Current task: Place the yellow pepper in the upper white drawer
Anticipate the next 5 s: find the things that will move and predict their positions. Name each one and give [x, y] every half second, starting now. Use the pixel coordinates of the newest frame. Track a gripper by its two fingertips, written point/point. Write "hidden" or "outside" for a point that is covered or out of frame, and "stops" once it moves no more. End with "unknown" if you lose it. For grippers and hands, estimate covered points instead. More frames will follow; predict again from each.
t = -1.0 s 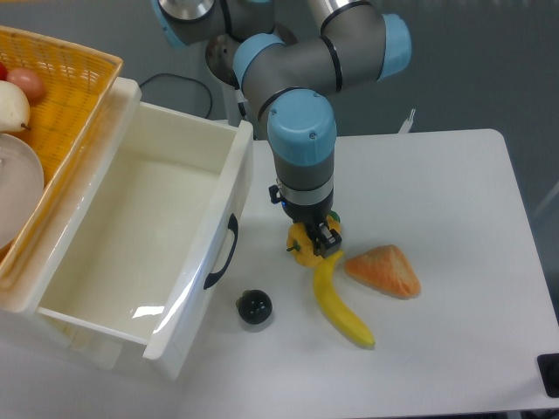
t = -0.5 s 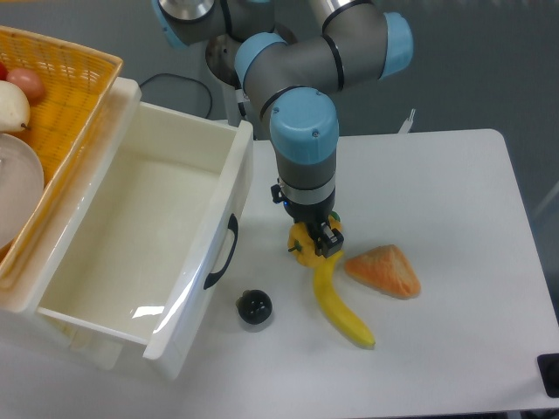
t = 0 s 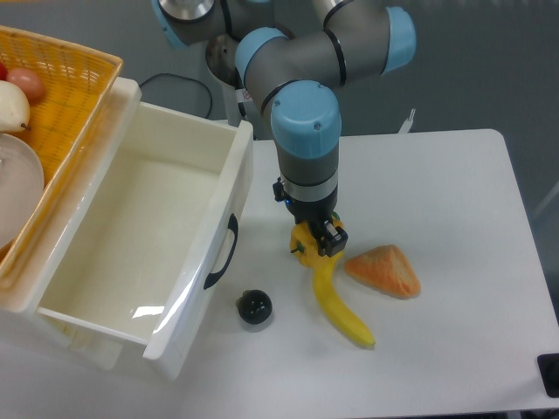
yellow bell pepper: [313, 242] [315, 233] [304, 211] [274, 194] [236, 179] [203, 176] [186, 182] [180, 190] [173, 194] [167, 196] [180, 242]
gripper: [318, 243]/[307, 230] [323, 234]/[310, 221] [319, 210]/[302, 200] [282, 193]/[263, 183] [245, 178]/[224, 169] [212, 174]/[191, 165] [195, 181]/[175, 171] [189, 191]/[170, 182] [184, 195]/[163, 184] [181, 198]/[151, 182] [190, 200]/[138, 171]

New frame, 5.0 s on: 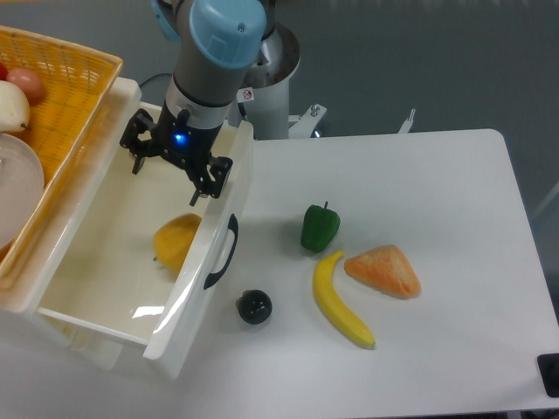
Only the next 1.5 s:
gripper: [190, 200]/[138, 171] [229, 191]/[174, 163] [308, 188]/[257, 163] [340, 223]/[295, 194]

